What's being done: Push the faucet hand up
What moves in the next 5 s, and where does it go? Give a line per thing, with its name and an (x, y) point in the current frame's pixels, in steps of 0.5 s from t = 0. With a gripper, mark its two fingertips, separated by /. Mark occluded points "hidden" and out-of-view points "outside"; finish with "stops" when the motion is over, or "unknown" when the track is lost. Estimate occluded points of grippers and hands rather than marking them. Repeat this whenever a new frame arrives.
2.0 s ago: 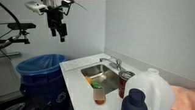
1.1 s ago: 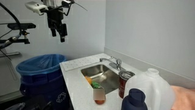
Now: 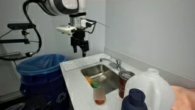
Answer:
gripper: (84, 57)/(76, 53) (95, 60)/(86, 57) (96, 59)/(87, 57) (111, 55)/(101, 54) (122, 61)/(112, 59) (123, 65)/(114, 63) (122, 64)/(113, 62) (121, 63)/(112, 61) (122, 59)/(113, 57) (123, 55)/(115, 53) (124, 54)/(115, 54)

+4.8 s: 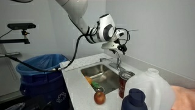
gripper: (124, 54)/(115, 53) (125, 53)/(116, 54) (126, 52)/(117, 54) (126, 52)/(117, 53) (126, 52)/(117, 54) (124, 48)/(116, 49) (123, 42)/(114, 42) (113, 41)/(105, 40) (108, 38)/(100, 38) stops

